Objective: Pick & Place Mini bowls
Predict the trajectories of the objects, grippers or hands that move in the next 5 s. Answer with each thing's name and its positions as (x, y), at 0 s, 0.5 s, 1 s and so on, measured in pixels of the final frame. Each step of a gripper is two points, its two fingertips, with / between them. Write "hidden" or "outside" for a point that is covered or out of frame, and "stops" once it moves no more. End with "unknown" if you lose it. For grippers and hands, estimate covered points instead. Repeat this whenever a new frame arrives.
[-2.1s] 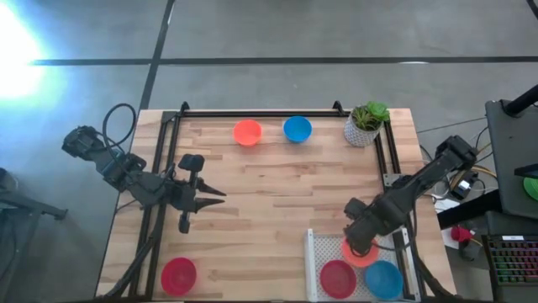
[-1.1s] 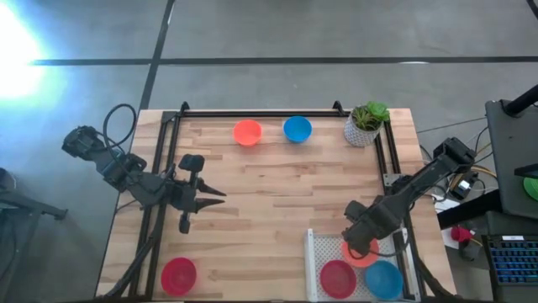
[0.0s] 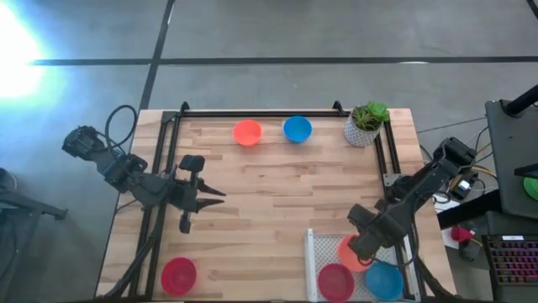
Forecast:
dark red bowl: (178, 276) (178, 276) (178, 276) (178, 276) (178, 276) (178, 276) (178, 276) (178, 276) (182, 274) (187, 272) (192, 269)
robot's left gripper: (226, 195)/(225, 200) (210, 191)/(210, 196) (194, 210)/(192, 214) (189, 236)/(187, 240) (192, 246)/(190, 250) (192, 253)/(190, 256) (195, 254)/(192, 258) (193, 259)/(191, 262) (192, 260)/(189, 263) (190, 260)/(190, 261) (197, 256)/(197, 256)
robot's right gripper: (366, 229)/(366, 229) (348, 212)/(348, 212) (341, 200)/(341, 200) (336, 201)/(336, 201) (329, 217)/(329, 217) (323, 232)/(323, 232) (308, 237)/(308, 237) (301, 237)/(301, 237) stops

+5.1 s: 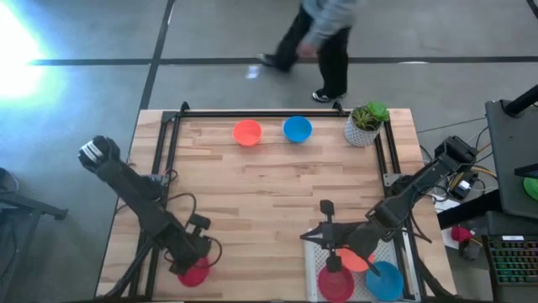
dark red bowl: (192, 268) (226, 234) (259, 199) (269, 196) (272, 200) stops
robot's left gripper: (202, 253)/(202, 253) (230, 221)/(230, 221) (257, 183)/(257, 183) (266, 182)/(266, 182) (271, 187)/(271, 187) (270, 187)/(270, 187) (270, 186)/(270, 188) (274, 182)/(275, 186) (269, 160)/(270, 165) (241, 179)/(241, 179) (234, 192)/(234, 192)
robot's right gripper: (301, 237)/(301, 237) (301, 237)/(301, 237) (300, 237)/(300, 237) (300, 236)/(300, 236) (300, 236)/(300, 236) (300, 237)/(300, 237) (300, 237)/(300, 237) (300, 237)/(300, 236) (300, 226)/(300, 226) (292, 202)/(292, 202) (297, 188)/(298, 188)

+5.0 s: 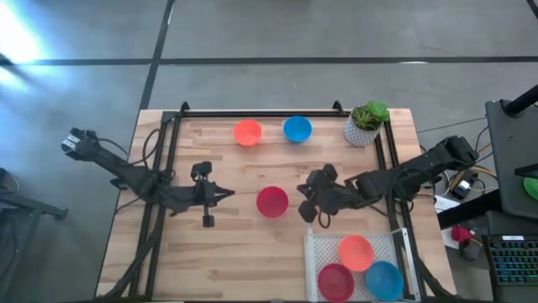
dark red bowl: (272, 202) (272, 202) (272, 202) (271, 203) (274, 203) (278, 204) (303, 211) (333, 234) (345, 266) (338, 281) (336, 284)
robot's right gripper: (297, 188)/(298, 188) (293, 194)/(296, 190) (287, 195)/(290, 191) (282, 198)/(285, 195) (284, 196)/(286, 194) (285, 192)/(285, 192) (302, 192)/(302, 192) (336, 217)/(336, 217) (347, 245)/(347, 245) (337, 263)/(337, 263) (338, 267)/(338, 267)

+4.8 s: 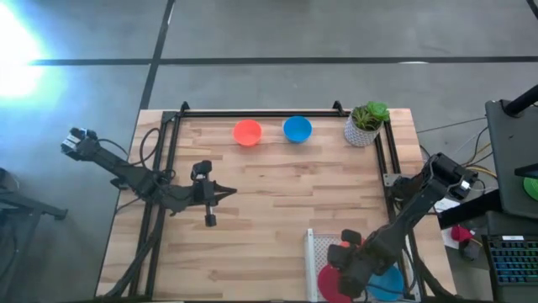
robot's right gripper: (337, 267)/(337, 267) (338, 268)/(338, 267) (337, 272)/(337, 265) (334, 253)/(334, 248) (328, 214)/(328, 214) (320, 171)/(320, 171) (311, 148)/(311, 148) (310, 139)/(310, 139) (310, 139)/(312, 138) (294, 147)/(297, 143) (283, 156)/(286, 152)

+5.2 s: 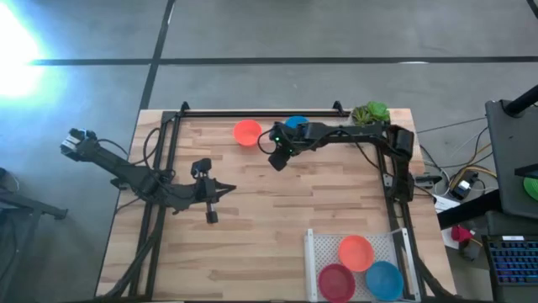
robot's right gripper: (280, 154)/(284, 149) (283, 142)/(288, 138) (286, 138)/(291, 134) (284, 141)/(288, 138) (283, 145)/(286, 142) (298, 132)/(301, 130) (308, 125)/(313, 121) (313, 121)/(317, 119) (307, 128)/(311, 126) stops

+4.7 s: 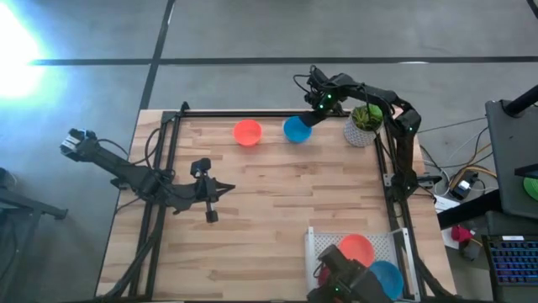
blue bowl: (297, 129) (297, 129) (297, 129) (297, 129) (297, 129) (299, 129) (303, 130) (309, 132) (313, 133) stops
robot's right gripper: (308, 126)/(312, 125) (310, 126)/(312, 125) (320, 111)/(320, 111) (314, 130)/(314, 130) (308, 128)/(308, 128) (307, 132)/(307, 132) (316, 135)/(316, 135) (322, 133)/(322, 133) (323, 128)/(323, 128) (324, 127)/(327, 123) (322, 132)/(325, 128)

